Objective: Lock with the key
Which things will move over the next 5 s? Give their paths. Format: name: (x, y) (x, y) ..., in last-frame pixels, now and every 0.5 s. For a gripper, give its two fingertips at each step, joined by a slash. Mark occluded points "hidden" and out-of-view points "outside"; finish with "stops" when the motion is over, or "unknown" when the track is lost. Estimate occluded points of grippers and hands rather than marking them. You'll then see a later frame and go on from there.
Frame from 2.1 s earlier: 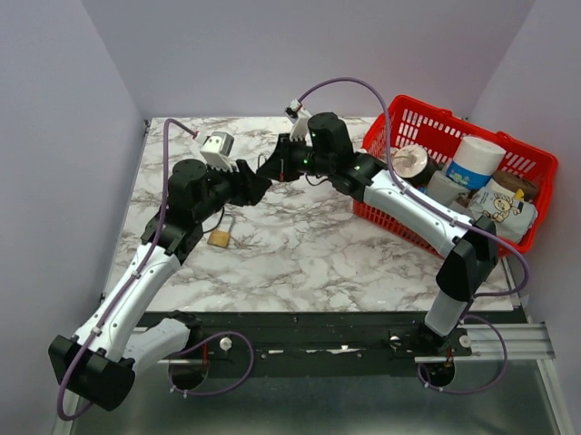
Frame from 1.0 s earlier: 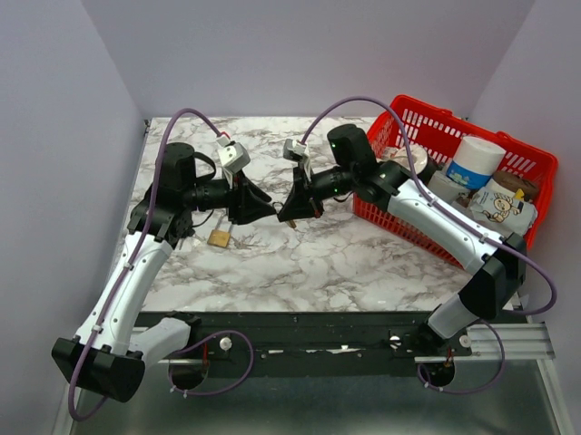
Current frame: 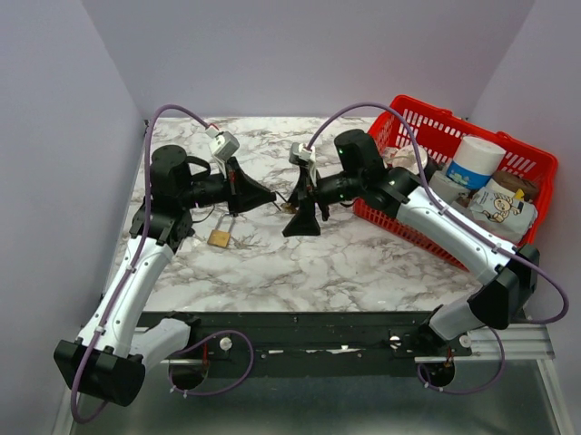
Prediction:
small brass padlock: (283, 202) (287, 195) (287, 195) (286, 200) (288, 201) (289, 198) (285, 183) (280, 173) (274, 177) (273, 179) (269, 182)
robot's left gripper: (277, 195)/(277, 195) (278, 187)/(278, 187) (278, 187)/(278, 187) (278, 190)/(278, 190) (284, 195)/(284, 195) (287, 193)/(287, 193) (263, 174)/(278, 177) (264, 177)/(277, 170) (271, 177)/(279, 171) (274, 177)/(277, 174) (269, 178)/(272, 175)
robot's right gripper: (284, 232)/(285, 207) (291, 213)/(295, 196) (290, 207)/(290, 203) (291, 212)/(291, 212) (292, 213)/(292, 213) (294, 214)/(294, 214) (290, 193)/(290, 193) (285, 186)/(285, 186) (279, 190)/(279, 190) (275, 196)/(281, 191) (279, 202)/(285, 197)

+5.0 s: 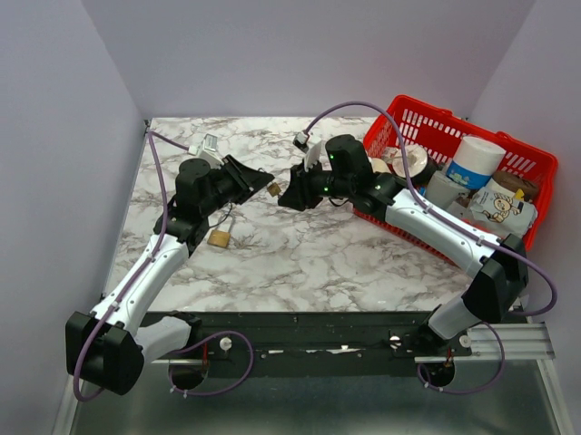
small brass padlock: (269, 182) (269, 182) (269, 182) (270, 183) (258, 183) (257, 230) (261, 239) stops
small silver key: (280, 197) (280, 197) (280, 197) (280, 199) (277, 221) (280, 231) (280, 236) (280, 240) stops
robot's left gripper: (269, 178)/(272, 175) (269, 178)/(272, 175) (269, 179)/(272, 175) (269, 178)/(273, 175) (257, 176)/(262, 173) (257, 226)/(263, 225) (260, 235)/(266, 234) (263, 236)/(268, 235) (256, 234)/(277, 231) (249, 221)/(275, 217) (236, 202)/(263, 198)
robot's right gripper: (279, 202)/(285, 197) (279, 202)/(282, 199) (278, 201)/(280, 199) (280, 200)/(280, 200) (281, 226)/(281, 226) (281, 233)/(281, 233) (280, 237)/(280, 237) (280, 244)/(280, 244) (281, 247)/(281, 247) (278, 245)/(279, 245) (271, 237)/(286, 236)

